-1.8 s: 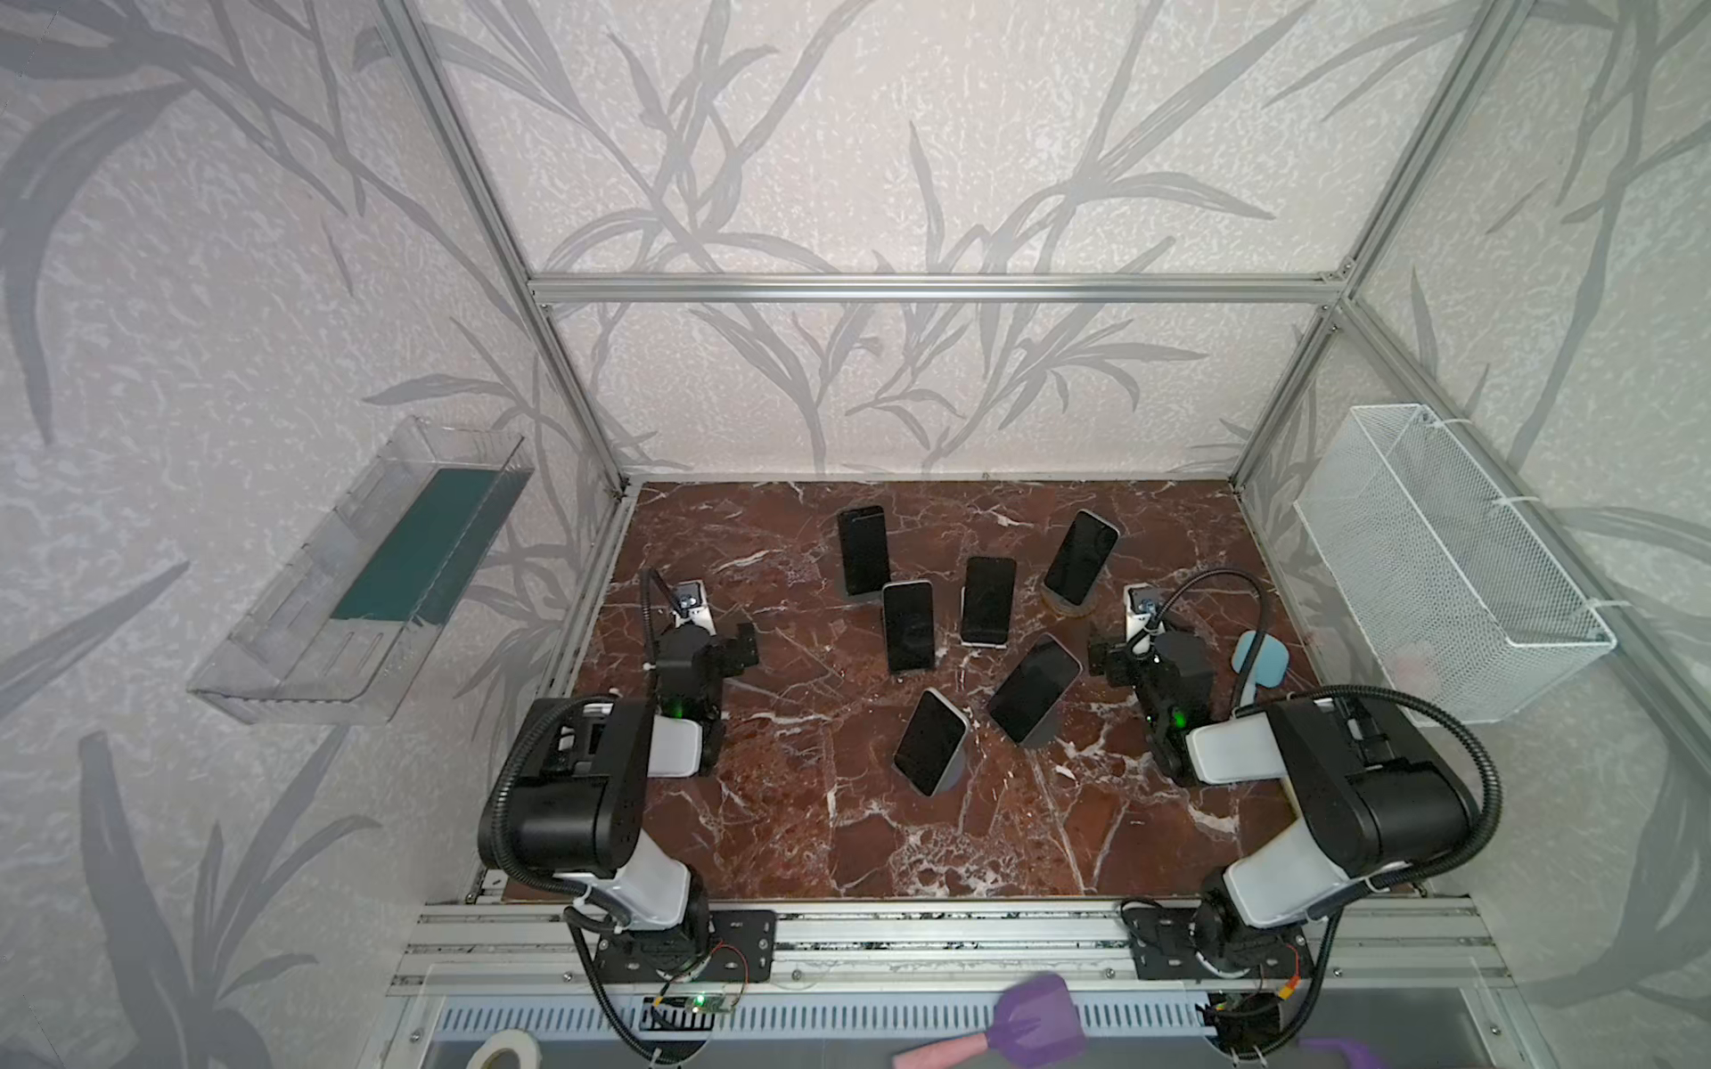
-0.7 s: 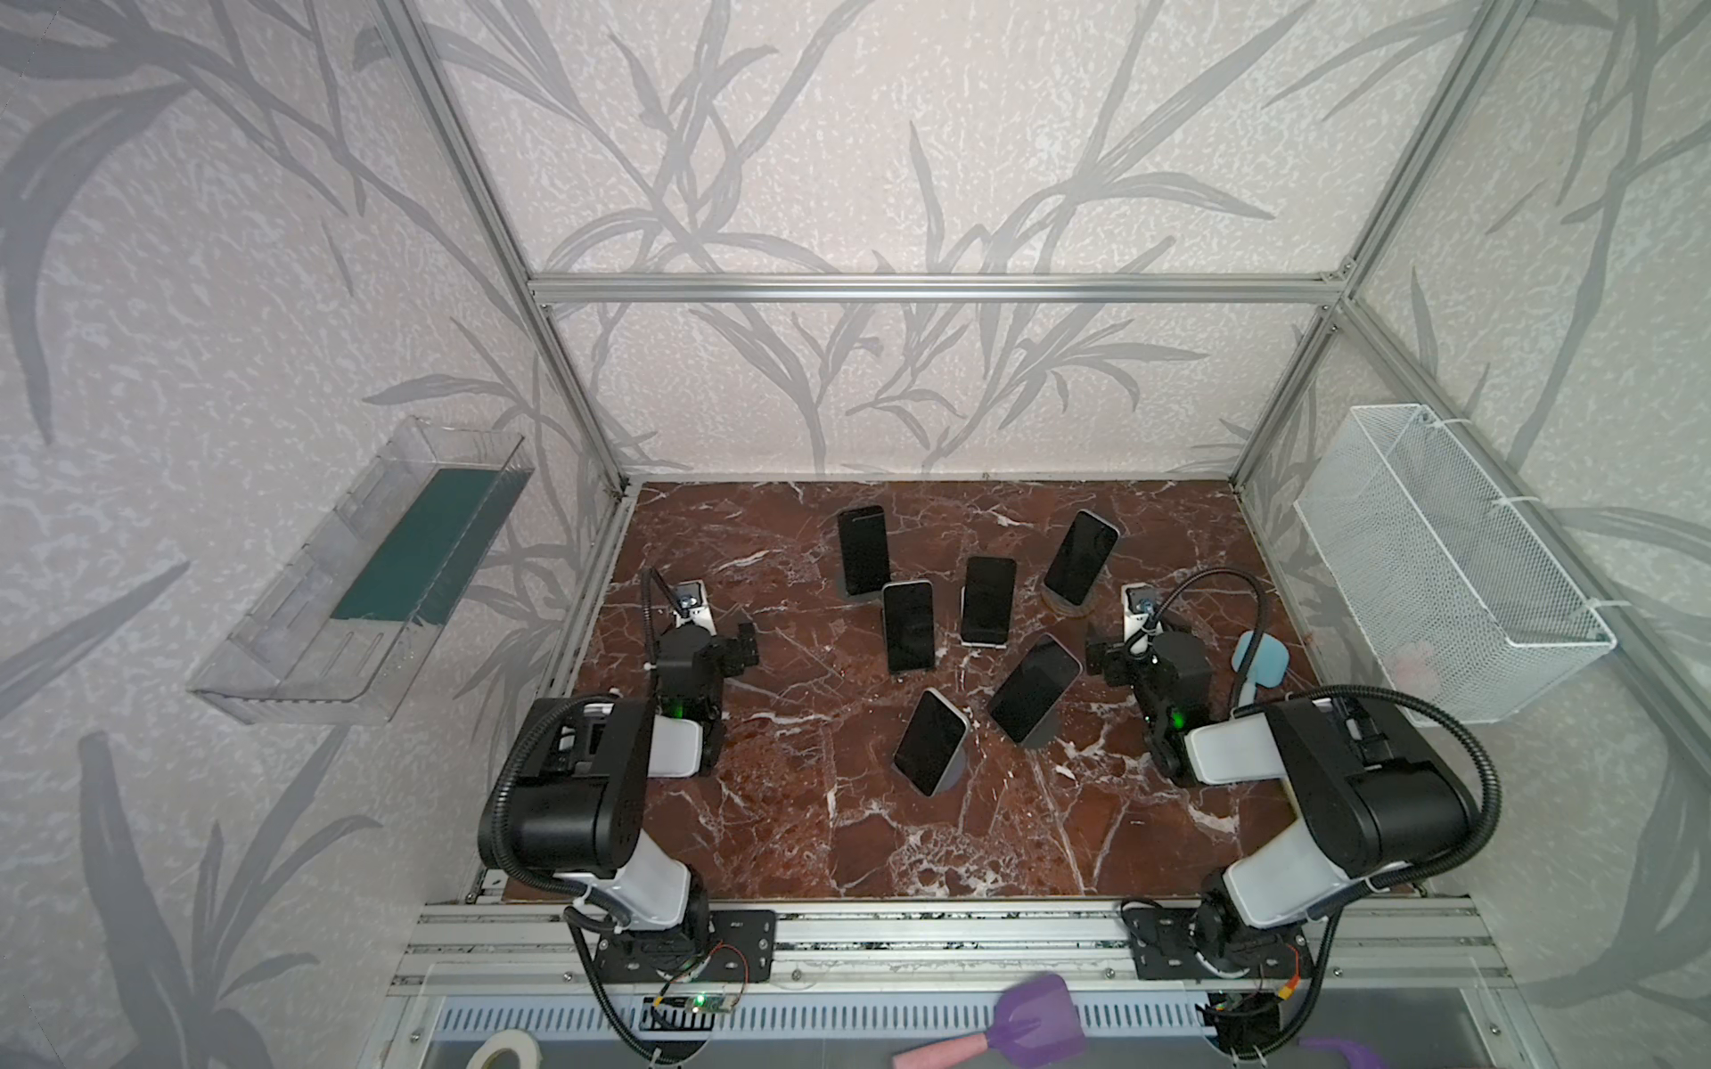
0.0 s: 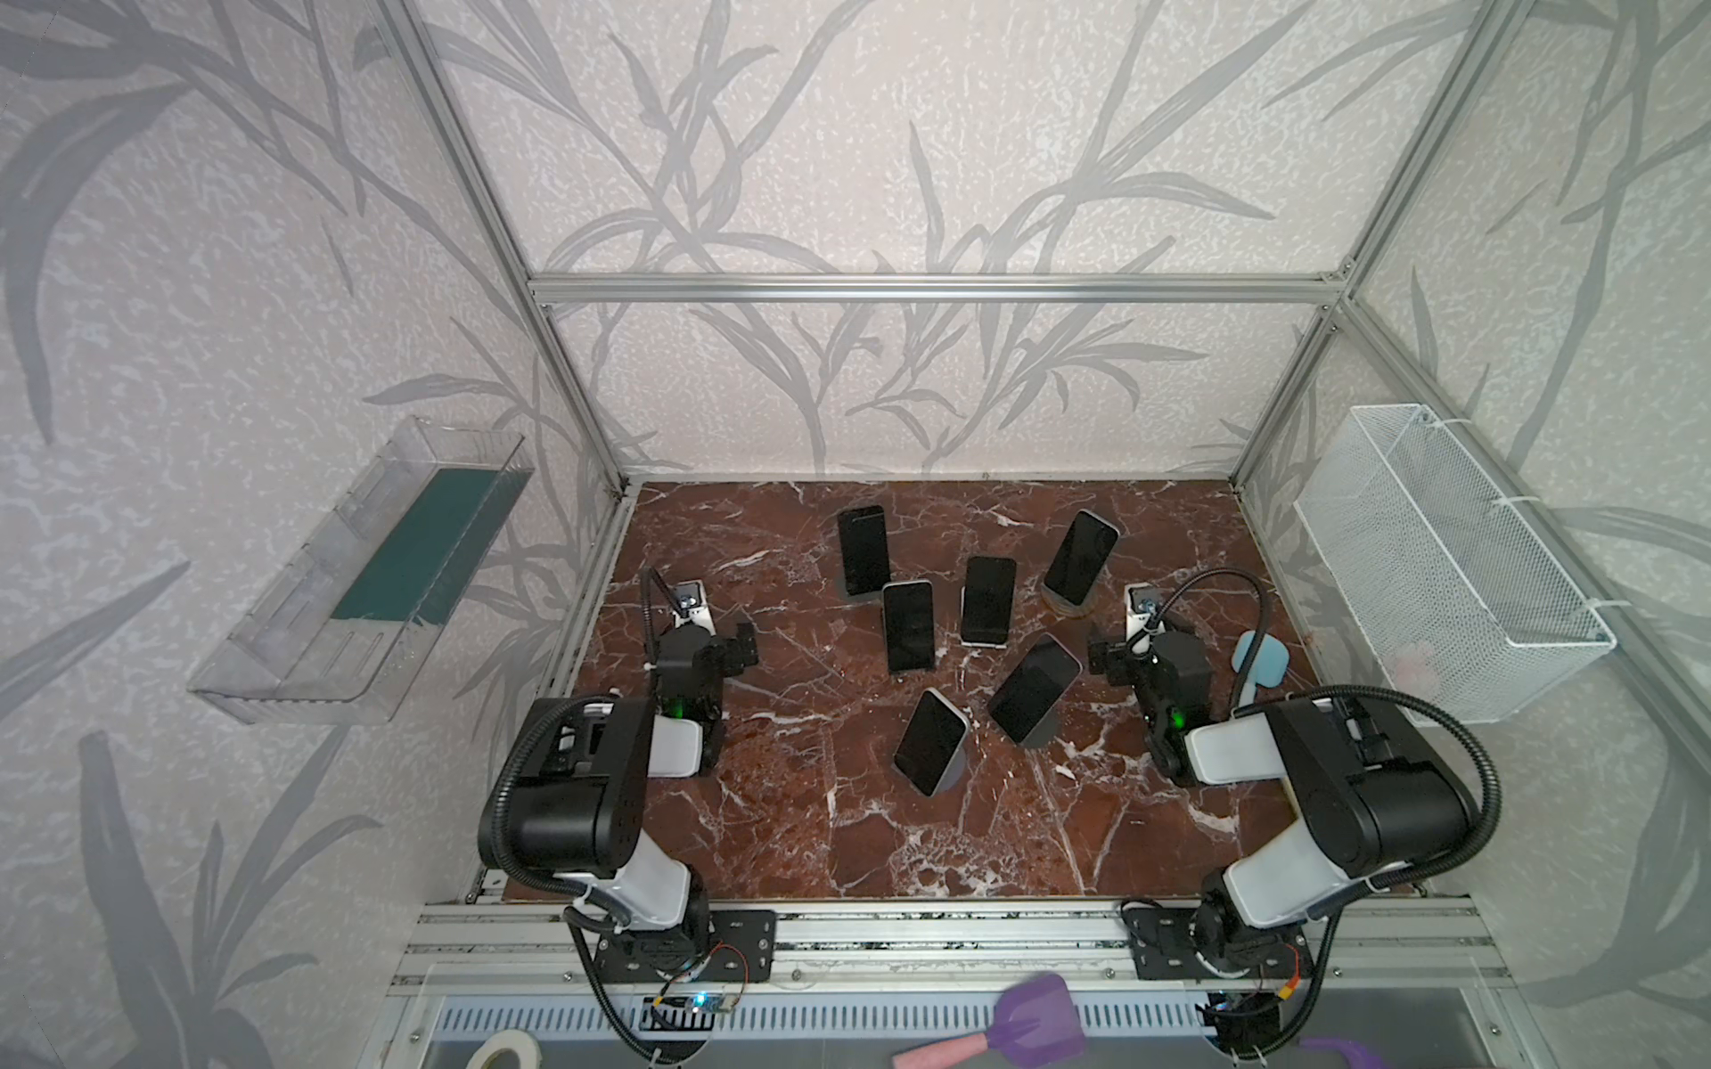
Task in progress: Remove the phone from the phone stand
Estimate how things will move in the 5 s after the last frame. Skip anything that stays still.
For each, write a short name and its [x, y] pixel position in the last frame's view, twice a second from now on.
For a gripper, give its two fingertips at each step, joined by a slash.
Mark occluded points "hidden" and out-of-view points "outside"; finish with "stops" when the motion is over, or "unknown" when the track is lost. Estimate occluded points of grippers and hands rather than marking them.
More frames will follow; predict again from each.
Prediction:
left gripper: [746, 625]/[754, 657] [730, 604]/[741, 636] [671, 532]/[695, 572] [698, 567]/[717, 614] [817, 647]/[807, 702] [894, 717]/[871, 768] [947, 737]/[914, 788] [966, 742]/[929, 793] stops
right gripper: [1094, 639]/[1091, 668] [1104, 636]/[1099, 665] [1128, 551]/[1123, 585] [1184, 564]/[1170, 608] [1169, 582]/[1160, 631] [1151, 590]/[1147, 641] [1139, 593]/[1140, 644] stops

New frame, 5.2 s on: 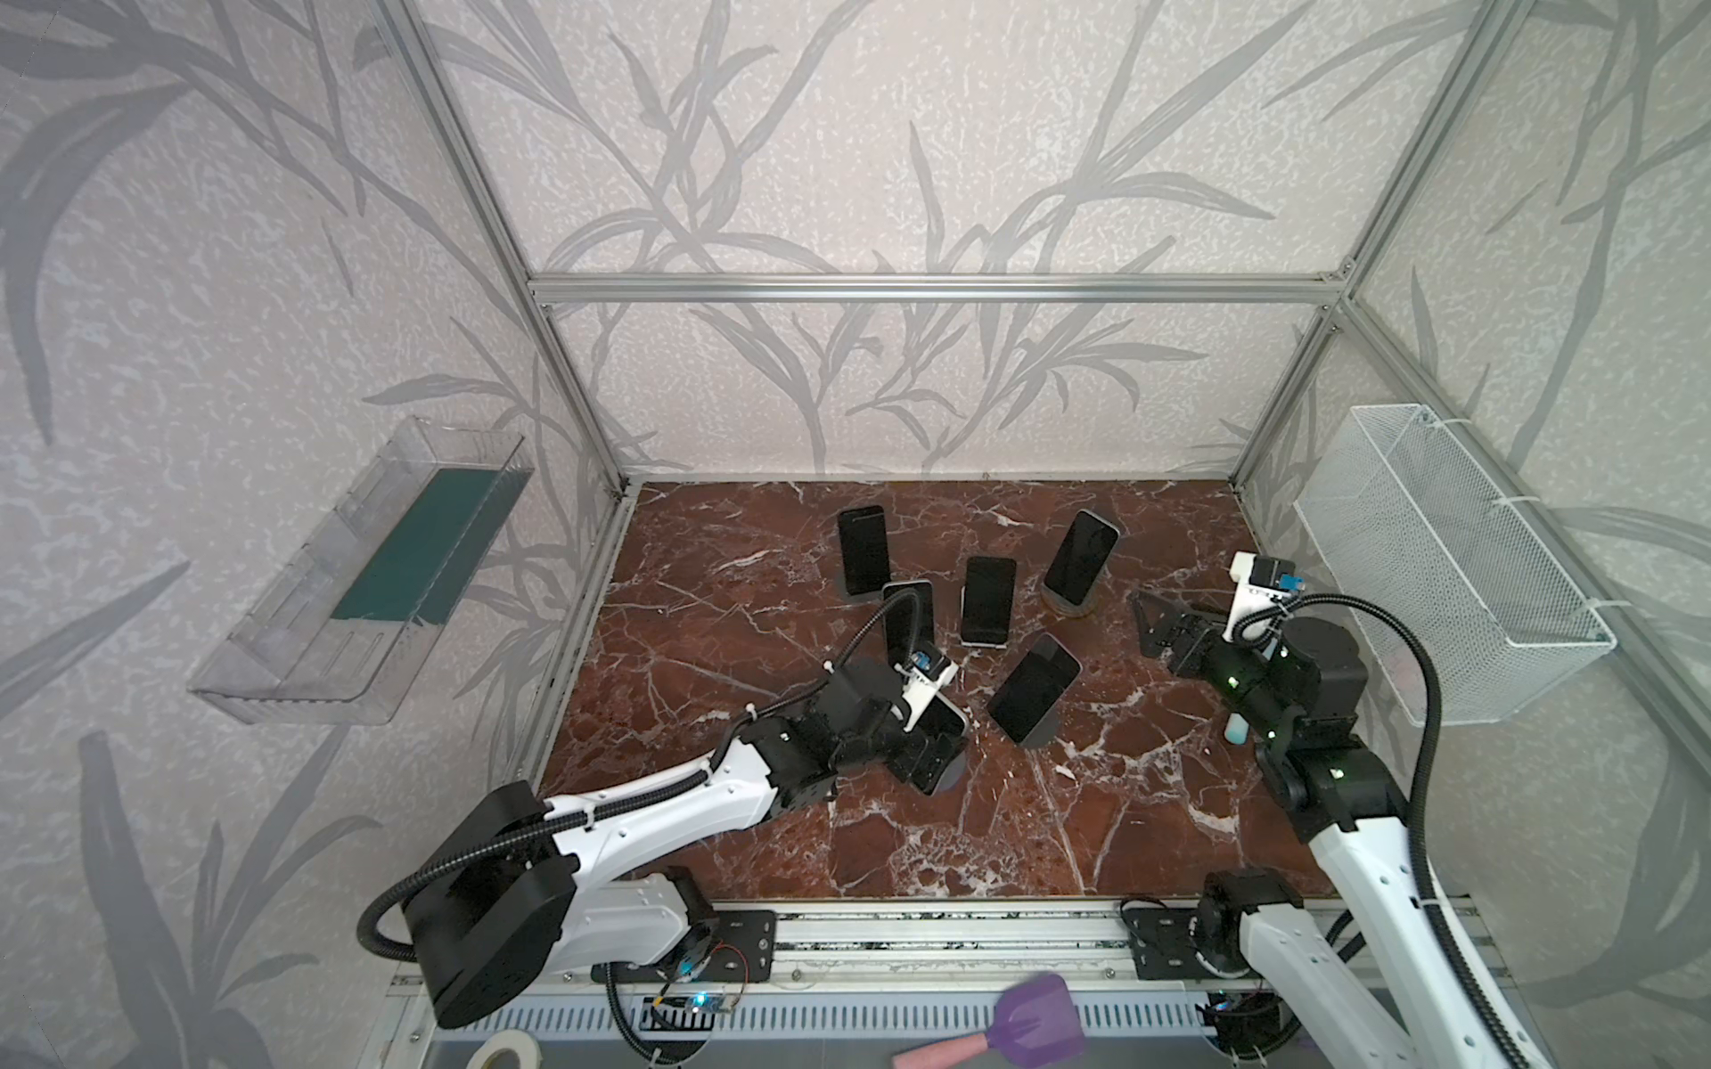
black phone with silver edge: [930, 740] [929, 740] [926, 738] [921, 728] [912, 707] [896, 681] [834, 644] [773, 615] stops
left gripper: [962, 738]/[928, 786] [953, 737]/[924, 780] [950, 735]/[923, 778] [945, 725]/[918, 769] [939, 704]/[912, 750] [920, 681]/[896, 727] [864, 636]/[847, 676] [802, 583]/[794, 628] [794, 585]/[789, 628] [798, 570]/[794, 607] [803, 562]/[801, 596]
right gripper: [1136, 591]/[1142, 644] [1139, 591]/[1145, 647] [1141, 593]/[1146, 649] [1125, 597]/[1135, 653] [1058, 616]/[1078, 672] [1008, 652]/[1037, 703] [989, 673]/[1021, 732] [984, 673]/[1019, 735] [957, 714]/[995, 762] stops

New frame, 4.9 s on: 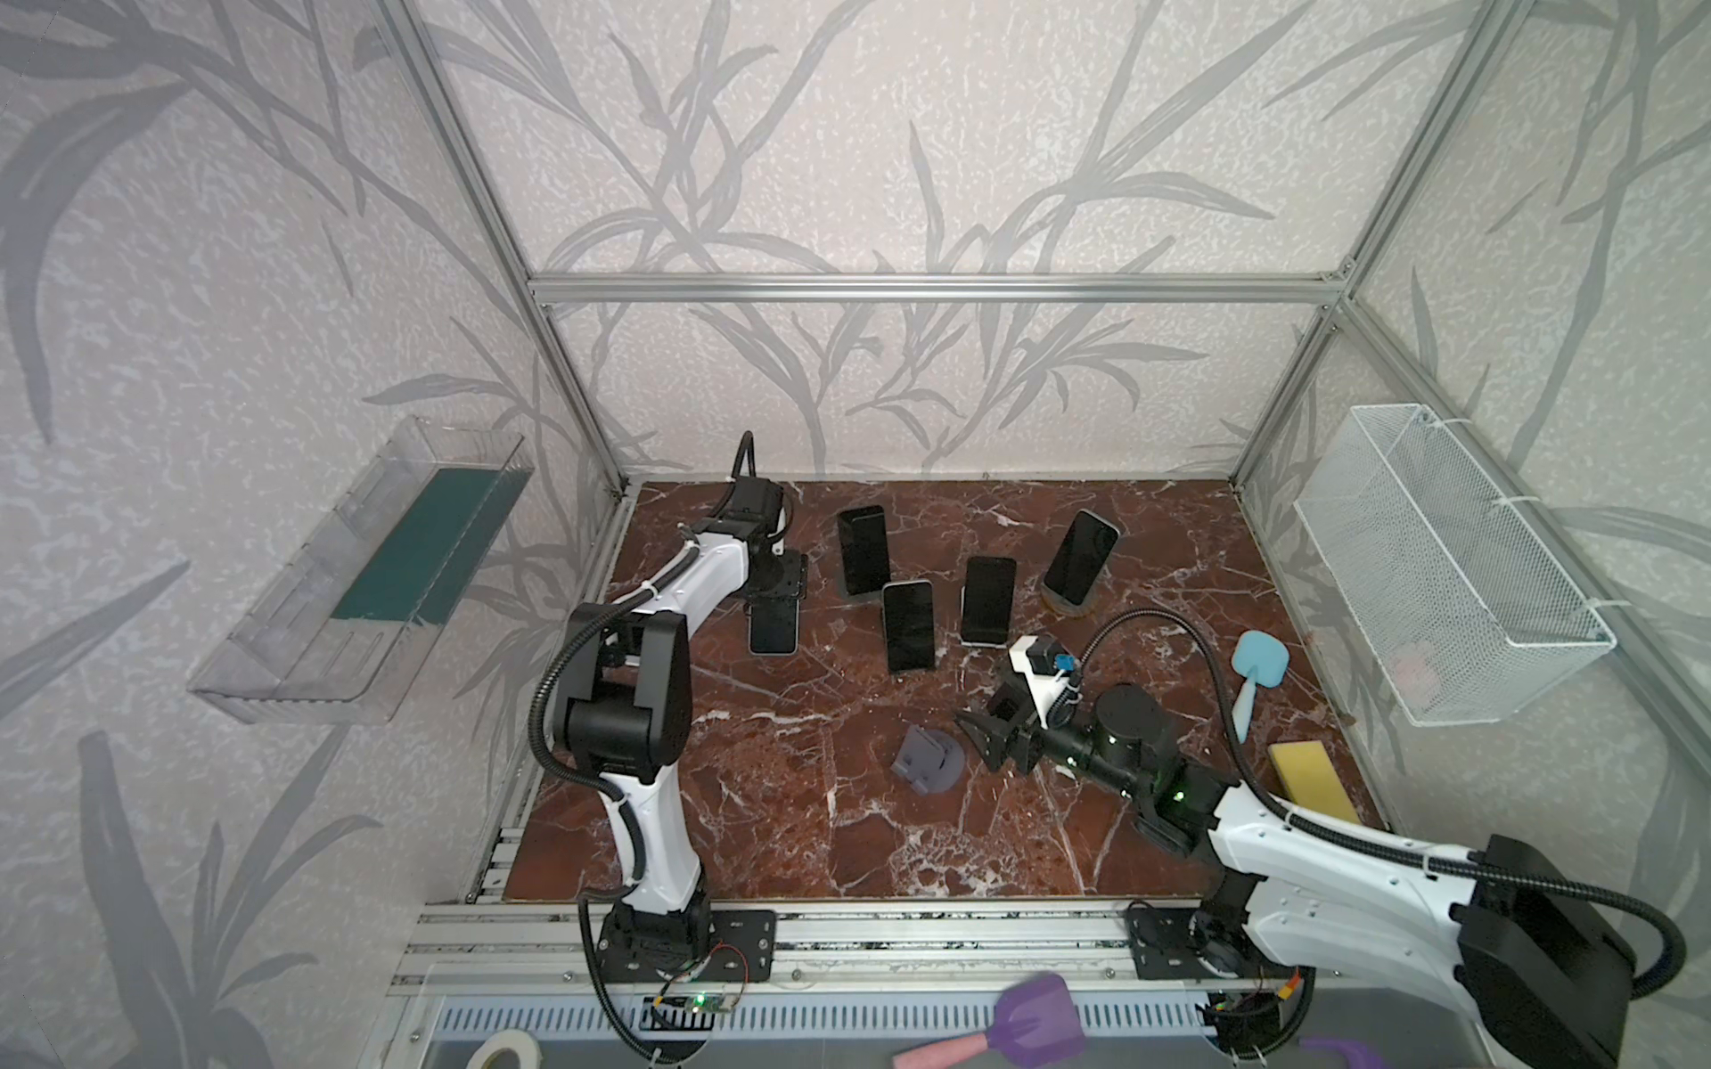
black phone with silver edge: [773, 615] [784, 621] [783, 636] stops
left gripper: [802, 561]/[799, 596] [809, 563]/[806, 598] [810, 572]/[807, 607] [812, 577]/[808, 611] [815, 581]/[809, 616] [818, 585]/[810, 620] [818, 586]/[810, 621] [818, 587]/[810, 622] [818, 588]/[810, 623] [826, 590]/[816, 624] [827, 560]/[821, 600]

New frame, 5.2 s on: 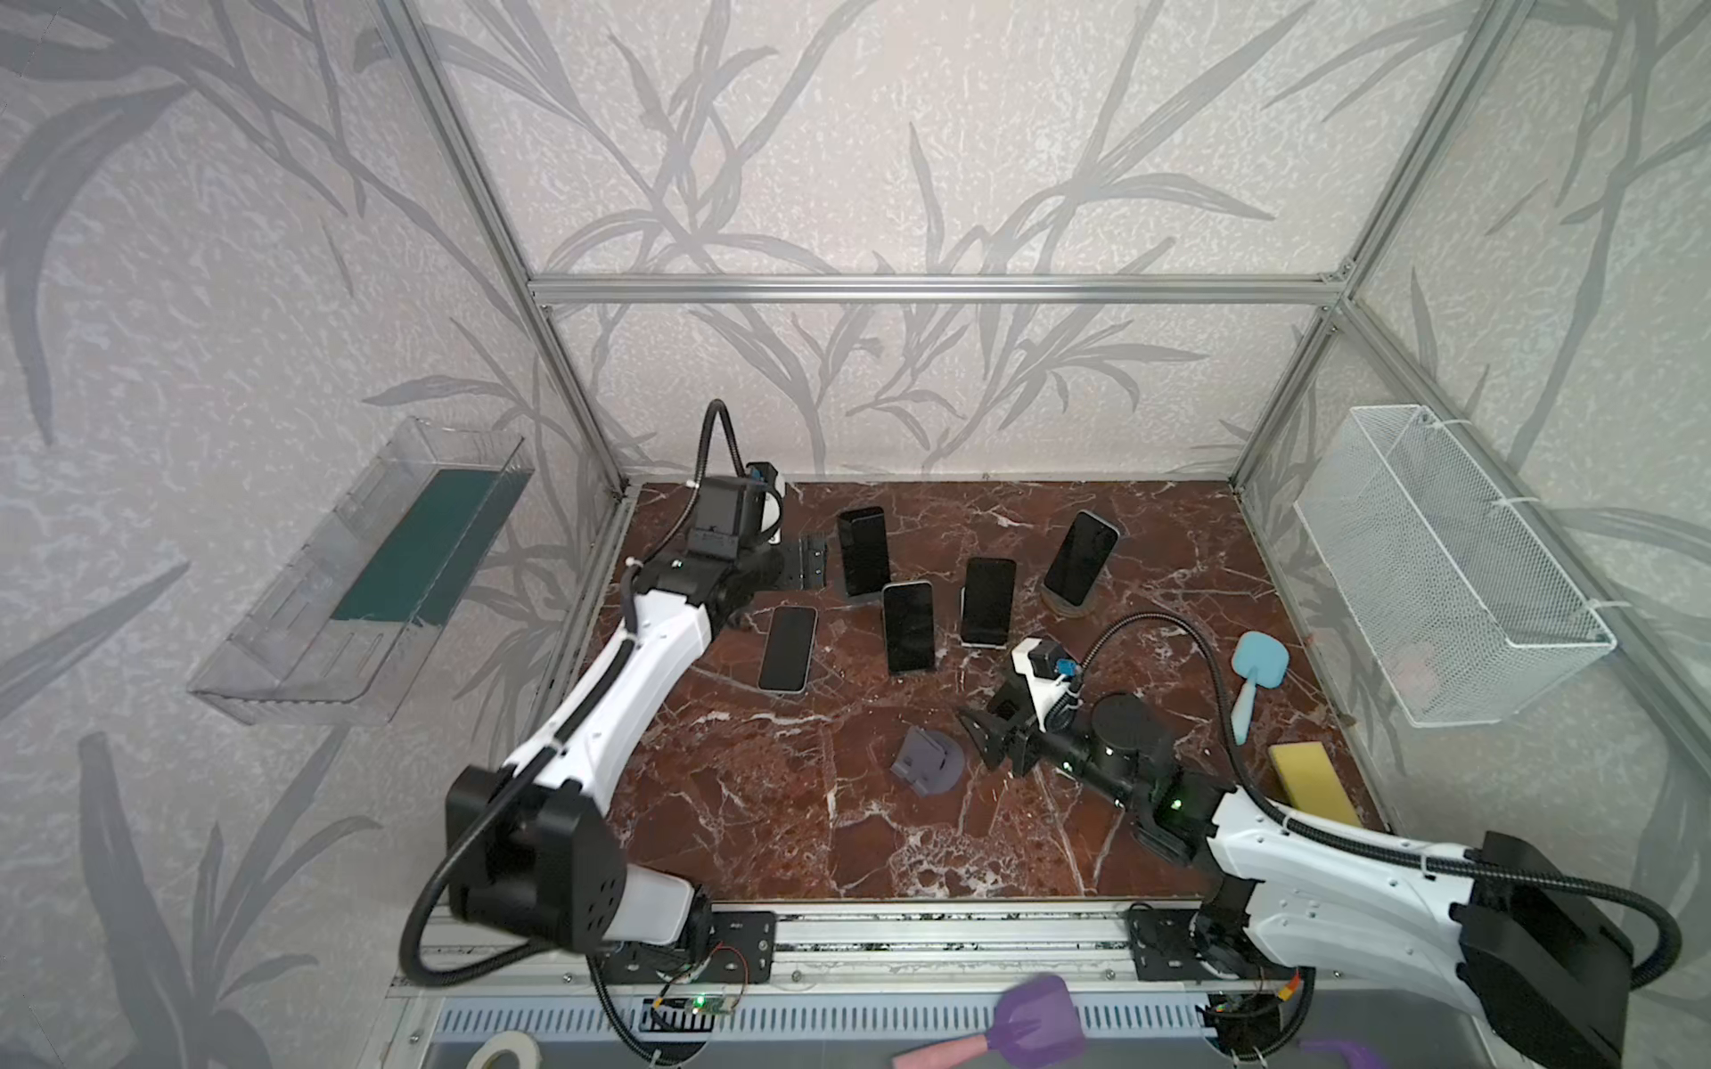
grey phone stand: [930, 759] [930, 759] [930, 759] [930, 759] [930, 759] hidden hidden hidden hidden [700, 574] [688, 579]
left gripper: [824, 540]/[821, 583] [921, 675]/[898, 724] [953, 746]/[923, 791] [948, 758]/[917, 803] [935, 760]/[909, 799] [891, 722]/[869, 761] [848, 685]/[829, 723] [801, 627]/[785, 665] [753, 560]/[742, 595] [721, 554]/[713, 586] [708, 555]/[704, 586]

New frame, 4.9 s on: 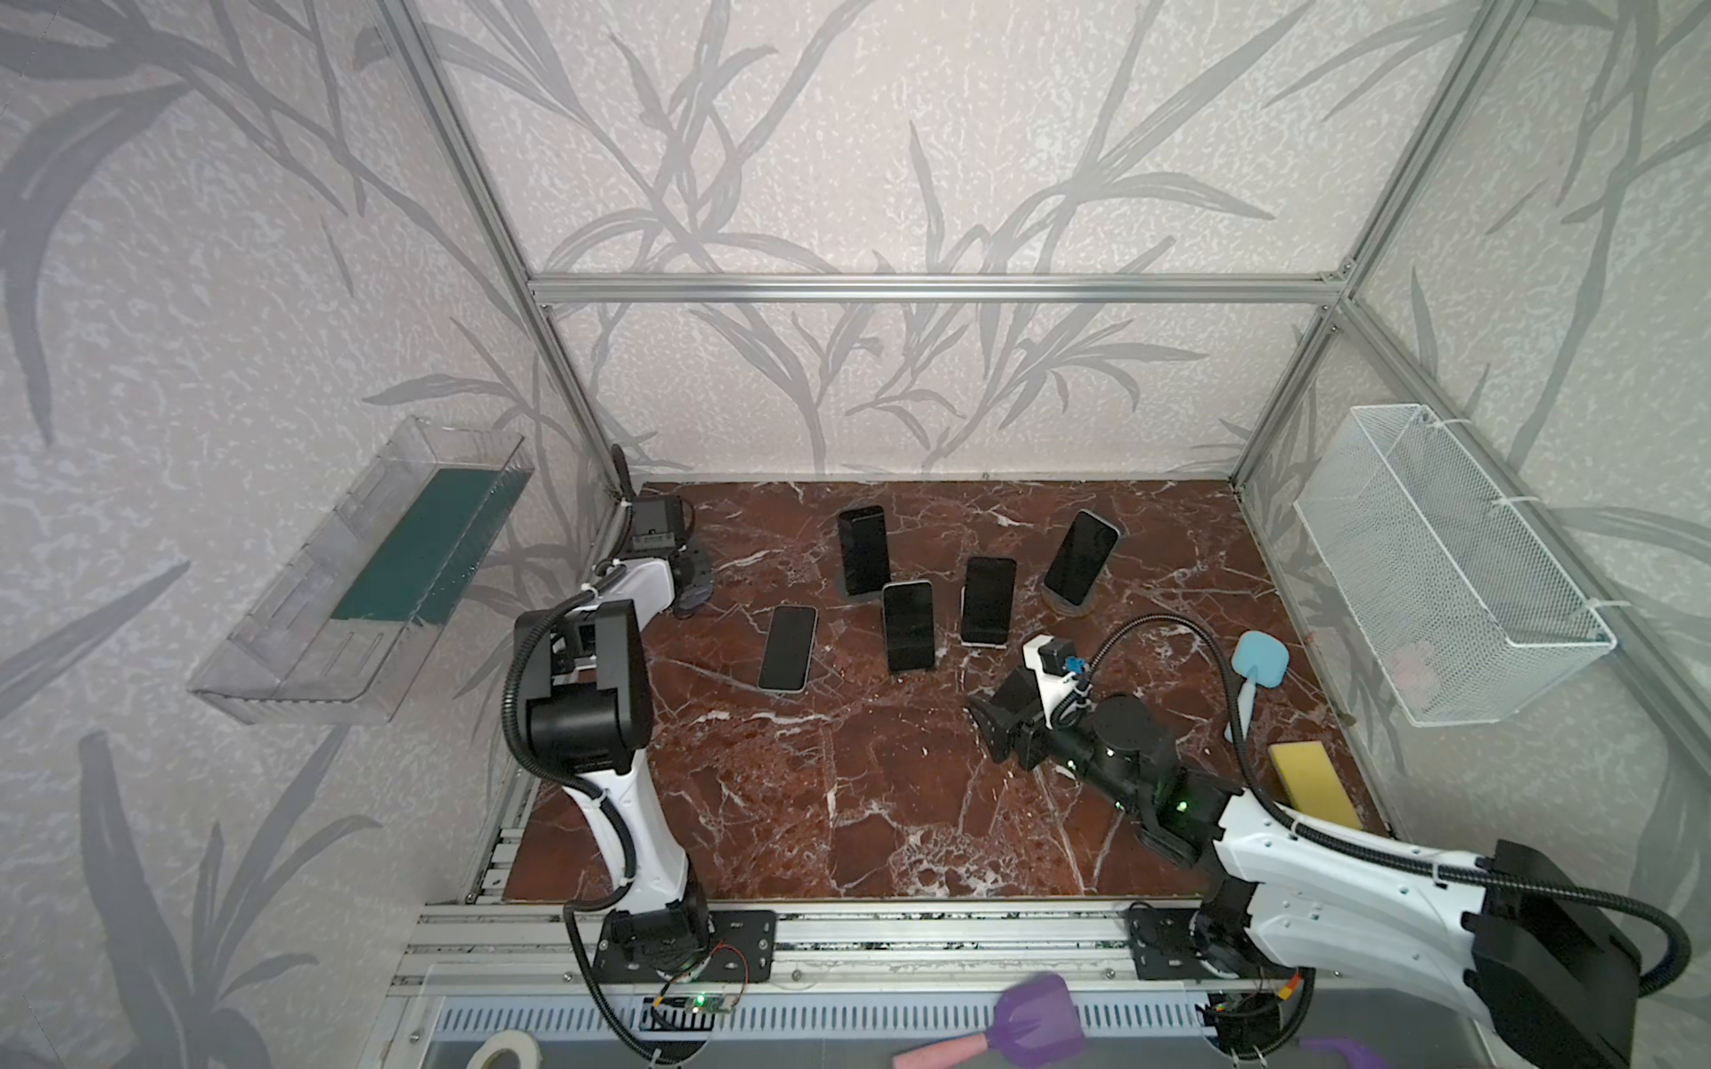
left gripper: [706, 559]/[700, 588] [717, 543]/[719, 580] [710, 489]/[721, 533] [773, 470]/[778, 529] [850, 489]/[845, 548] [1024, 633]/[987, 673] [1053, 671]/[1013, 708] [1059, 695]/[1019, 732] [1059, 702]/[1021, 739] [1060, 698]/[1021, 737] [1073, 681]/[1031, 719]
right gripper: [968, 700]/[1000, 754] [973, 698]/[1002, 754] [973, 698]/[1002, 751] [981, 692]/[1008, 748] [1064, 679]/[1075, 743] [1131, 649]/[1120, 708] [1163, 647]/[1139, 703] [1142, 652]/[1123, 708] stops

